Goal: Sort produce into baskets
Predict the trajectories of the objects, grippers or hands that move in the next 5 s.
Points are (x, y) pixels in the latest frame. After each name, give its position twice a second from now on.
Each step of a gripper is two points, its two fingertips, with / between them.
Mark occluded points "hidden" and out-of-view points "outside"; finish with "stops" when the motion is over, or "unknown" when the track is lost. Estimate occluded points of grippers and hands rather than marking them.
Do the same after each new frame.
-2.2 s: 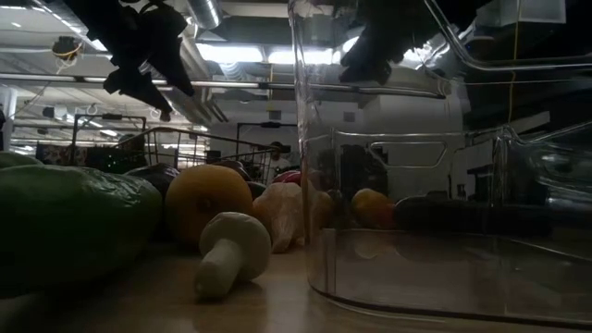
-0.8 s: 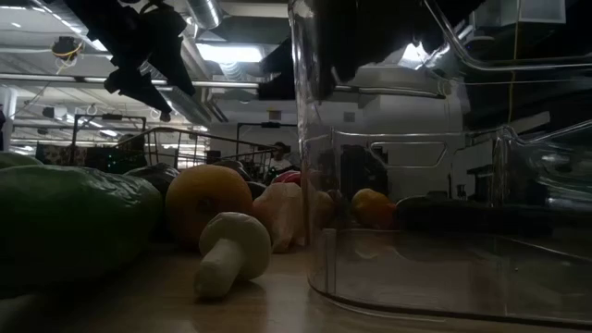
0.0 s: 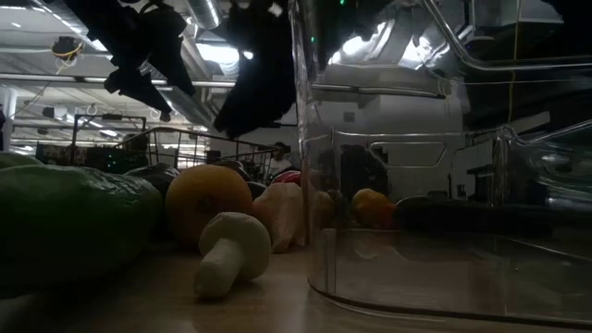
dark purple round produce: (228, 179) (228, 179) (228, 179) (228, 179) (225, 152) (221, 117) (223, 107) (223, 109) hidden hidden hidden
robot's left gripper: (173, 111)/(194, 94) (173, 111)/(194, 94) (173, 113)/(194, 96) (173, 114)/(194, 98) (173, 114)/(194, 98) (171, 103)/(191, 84) (155, 97)/(173, 71) (104, 116)/(133, 87) (72, 138)/(104, 128) (75, 157)/(87, 162) (64, 183)/(64, 194)
robot's right gripper: (218, 122)/(230, 131) (219, 137)/(231, 145) (214, 172)/(227, 172) (216, 181)/(227, 180) (221, 147)/(231, 151) (213, 88)/(225, 92) (223, 95)/(239, 94) (220, 94)/(234, 99) (219, 94)/(235, 99) (236, 73)/(249, 80) (295, 30)/(300, 38)

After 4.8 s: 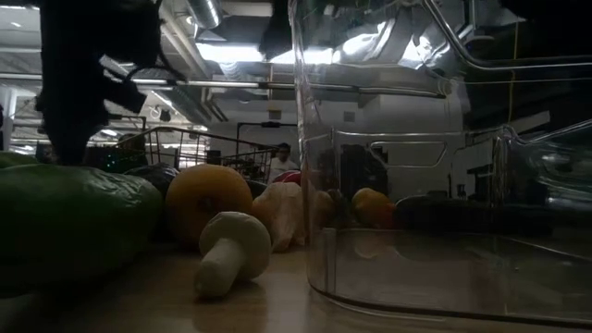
yellow corn cob: hidden hidden hidden hidden hidden (147, 102) (280, 31) (382, 121) (463, 234) (475, 239) (475, 239)
robot's left gripper: (72, 168)/(73, 178) (62, 196)/(65, 208) (55, 210)/(59, 220) (57, 214)/(59, 218) (73, 196)/(76, 196) (182, 98)/(187, 85) (310, 31)/(312, 14) (386, 74)/(391, 49) (384, 85)/(395, 46) (363, 96)/(372, 65) (357, 105)/(367, 76)
robot's right gripper: (267, 45)/(274, 53) (322, 11)/(325, 23) (344, 17)/(345, 30) (372, 0)/(372, 16) (390, 34)/(389, 45) (401, 118)/(405, 120) (390, 123)/(395, 126) (383, 120)/(392, 124) (373, 134)/(389, 137) (360, 179)/(379, 180) (356, 204)/(376, 204)

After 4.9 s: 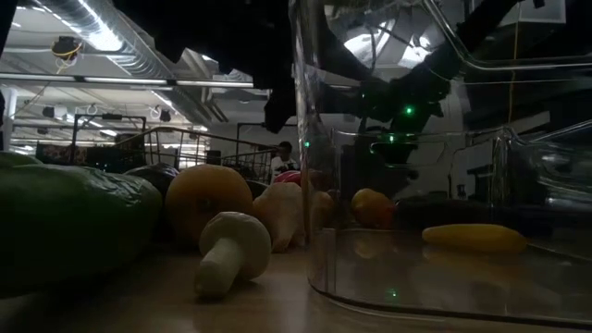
small green pepper: hidden hidden hidden (367, 168) (400, 100) (425, 95) (461, 165) (492, 221) (498, 222) (504, 223) (507, 223)
robot's left gripper: (358, 105)/(368, 75) (357, 106)/(367, 76) (357, 106)/(367, 76) (358, 105)/(367, 77) (345, 98)/(352, 73) (333, 77)/(338, 53) (307, 108)/(310, 87) (295, 122)/(297, 103) (269, 148)/(271, 131) (254, 179)/(257, 169) (241, 212)/(242, 208)
robot's right gripper: (355, 201)/(376, 201) (357, 209)/(369, 210) (360, 207)/(367, 208) (369, 154)/(374, 159) (380, 94)/(378, 105) (426, 60)/(413, 77) (433, 100)/(420, 115) (448, 92)/(413, 130) (452, 88)/(410, 133) stops

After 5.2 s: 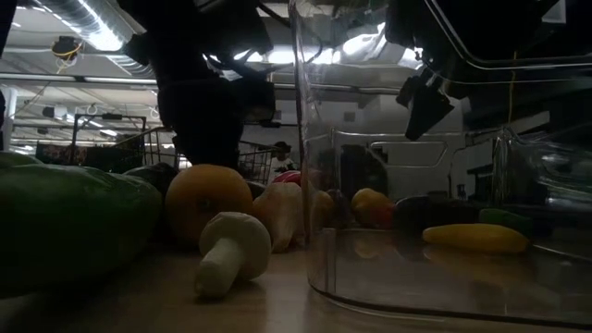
dark avocado: (240, 197) (251, 151) (236, 141) (222, 130) (211, 122) (211, 122) (211, 122) (212, 122) (215, 121) (207, 124) (200, 127)
robot's left gripper: (240, 213)/(241, 210) (251, 159)/(254, 148) (233, 102)/(239, 97) (209, 125)/(217, 124) (208, 126)/(214, 125) (208, 127)/(214, 124) (208, 127)/(214, 125) (209, 127)/(214, 125) (216, 125)/(220, 122) (217, 125)/(223, 122) (202, 129)/(206, 128)
robot's right gripper: (452, 86)/(410, 132) (416, 74)/(386, 98) (389, 92)/(374, 102) (379, 109)/(369, 112) (376, 141)/(366, 138) (372, 170)/(358, 161) (376, 177)/(356, 168) stops

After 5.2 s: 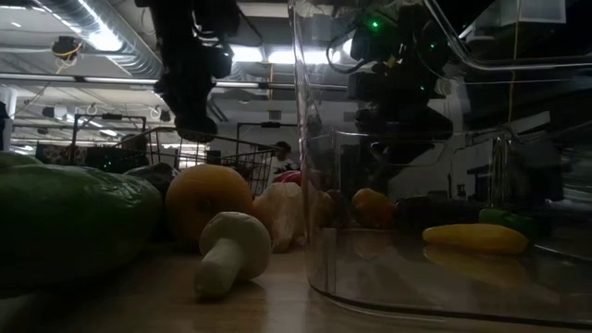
dark avocado: (197, 129) (202, 129) (205, 139) (204, 158) (204, 168) hidden hidden hidden hidden hidden hidden
yellow-red pear: (373, 208) (373, 208) (373, 208) (373, 208) (373, 208) (373, 208) (373, 208) (372, 208) (369, 198) (367, 182) (332, 109)
robot's left gripper: (192, 132)/(202, 131) (195, 135)/(207, 131) (200, 134)/(212, 127) (193, 136)/(212, 127) (195, 135)/(213, 126) (197, 130)/(213, 121) (196, 125)/(212, 114) (209, 117)/(224, 103) (211, 116)/(226, 101) (211, 116)/(226, 102) (210, 93)/(222, 74)
robot's right gripper: (375, 177)/(356, 168) (375, 177)/(356, 168) (375, 177)/(356, 168) (375, 177)/(356, 168) (375, 177)/(356, 168) (362, 170)/(345, 161) (361, 169)/(347, 162) (372, 194)/(349, 185) (369, 209)/(353, 201) (369, 185)/(355, 181) (310, 121)/(305, 118)

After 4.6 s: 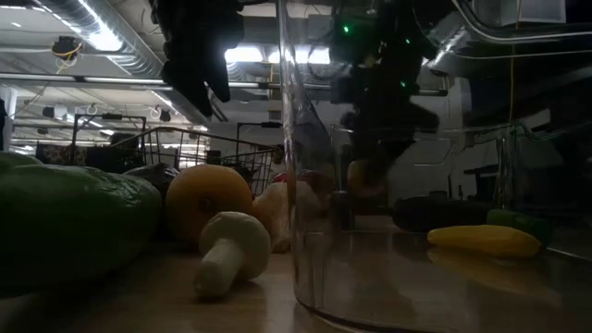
yellow-red pear: (366, 179) (324, 92) (244, 87) (234, 128) (222, 169) (228, 172) stops
small dark red produce: hidden hidden hidden hidden hidden hidden hidden hidden hidden (349, 46) (359, 95)
robot's left gripper: (211, 115)/(226, 102) (208, 87)/(220, 66) (180, 77)/(190, 53) (134, 82)/(149, 59) (63, 114)/(103, 102) (41, 186)/(86, 177) (40, 221)/(72, 215) (79, 207)/(91, 202) (242, 55)/(248, 35) (362, 53)/(371, 31) (356, 103)/(367, 84)
robot's right gripper: (364, 176)/(351, 172) (290, 106)/(289, 102) (236, 78)/(245, 75) (227, 115)/(237, 109) (223, 113)/(239, 105) (250, 69)/(261, 66) (347, 45)/(342, 50) (428, 87)/(418, 98) (467, 144)/(456, 147) (469, 155)/(457, 157) (469, 155)/(457, 157)

